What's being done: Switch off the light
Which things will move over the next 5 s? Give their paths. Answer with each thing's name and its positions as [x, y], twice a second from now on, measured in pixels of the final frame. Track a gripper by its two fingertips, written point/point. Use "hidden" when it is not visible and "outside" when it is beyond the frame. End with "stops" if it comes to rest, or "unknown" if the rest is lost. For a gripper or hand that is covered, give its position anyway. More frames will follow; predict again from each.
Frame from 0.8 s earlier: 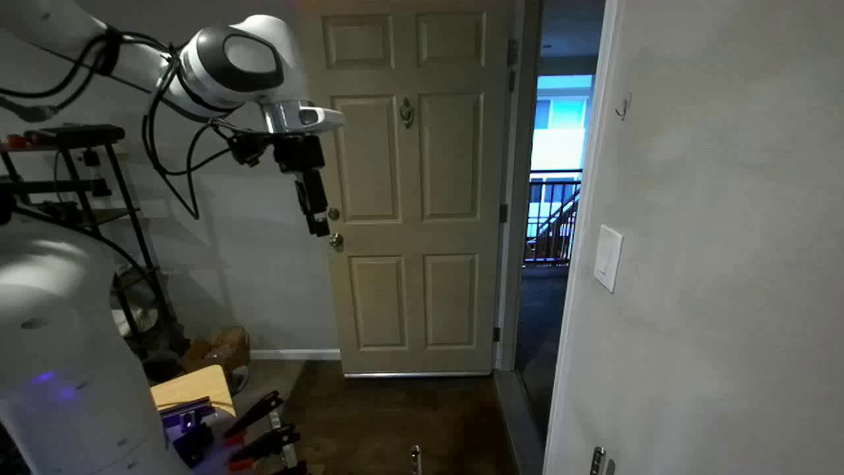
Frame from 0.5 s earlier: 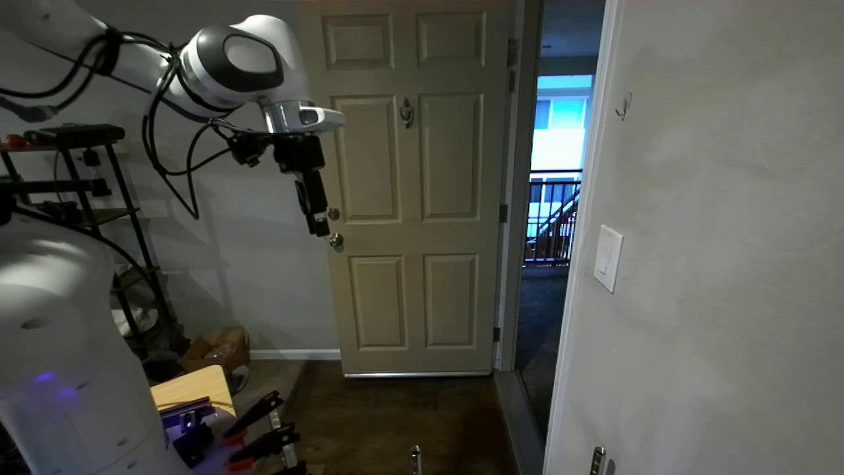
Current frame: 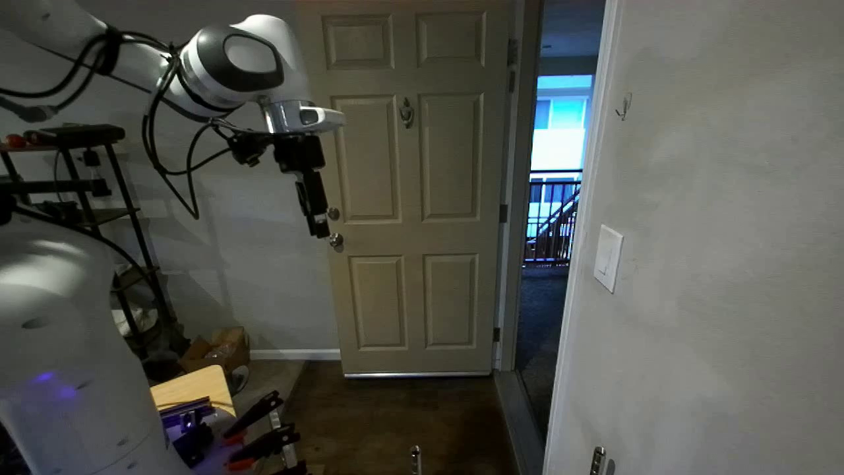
black robot gripper: [323, 237]/[315, 235] [340, 242]/[335, 241] [374, 243]/[372, 241] [416, 244]/[413, 243] [458, 243]/[455, 241] [479, 242]/[477, 241] [501, 241]/[498, 240] [510, 241]/[507, 240] [518, 241]/[515, 240] [532, 243]/[530, 242] [559, 249]/[556, 248]

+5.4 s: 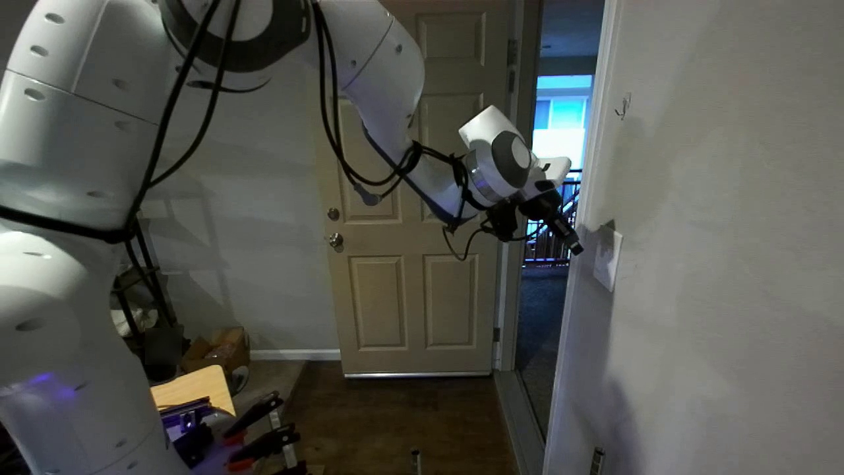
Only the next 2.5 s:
black robot gripper: [580, 253]/[578, 252] [585, 257]/[582, 255] [589, 260]/[586, 259] [593, 263]/[591, 262] [598, 266]/[595, 264] [602, 268]/[600, 267]

